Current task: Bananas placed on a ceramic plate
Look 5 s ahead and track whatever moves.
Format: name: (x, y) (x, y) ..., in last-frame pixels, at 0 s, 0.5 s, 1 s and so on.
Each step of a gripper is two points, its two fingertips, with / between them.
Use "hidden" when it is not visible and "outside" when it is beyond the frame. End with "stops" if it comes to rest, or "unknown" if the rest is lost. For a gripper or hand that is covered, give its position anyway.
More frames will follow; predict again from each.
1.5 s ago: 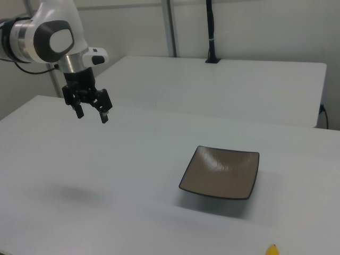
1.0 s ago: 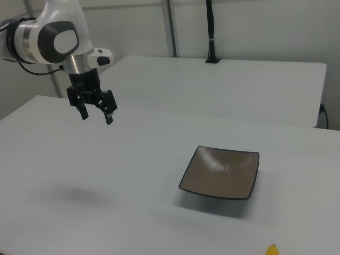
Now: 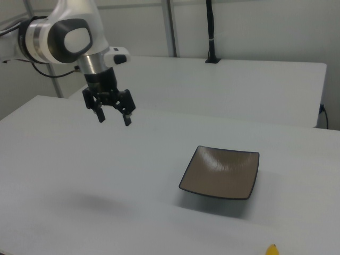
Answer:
yellow banana: (272, 251) (272, 251) (272, 251) (272, 251) (272, 251) (272, 251) (271, 251) (267, 250) (263, 249) (257, 240) (244, 210)
gripper: (127, 125)/(104, 122) (155, 140)/(129, 137) (195, 163)/(165, 160) (232, 197)/(199, 195) (263, 234)/(225, 232) outside outside outside outside (268, 251)/(257, 248) (252, 207)/(244, 203)

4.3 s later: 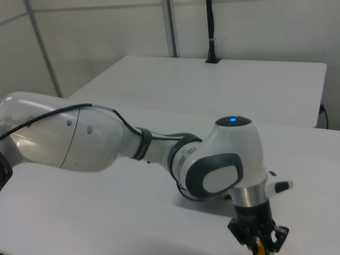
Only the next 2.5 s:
yellow banana: (261, 249) (248, 219) (235, 190) (229, 181) (226, 179) (223, 178)
gripper: outside (256, 218)/(247, 214) (243, 194)/(236, 189) (234, 181)/(222, 170) (237, 179)/(218, 162) (202, 159)/(179, 146)

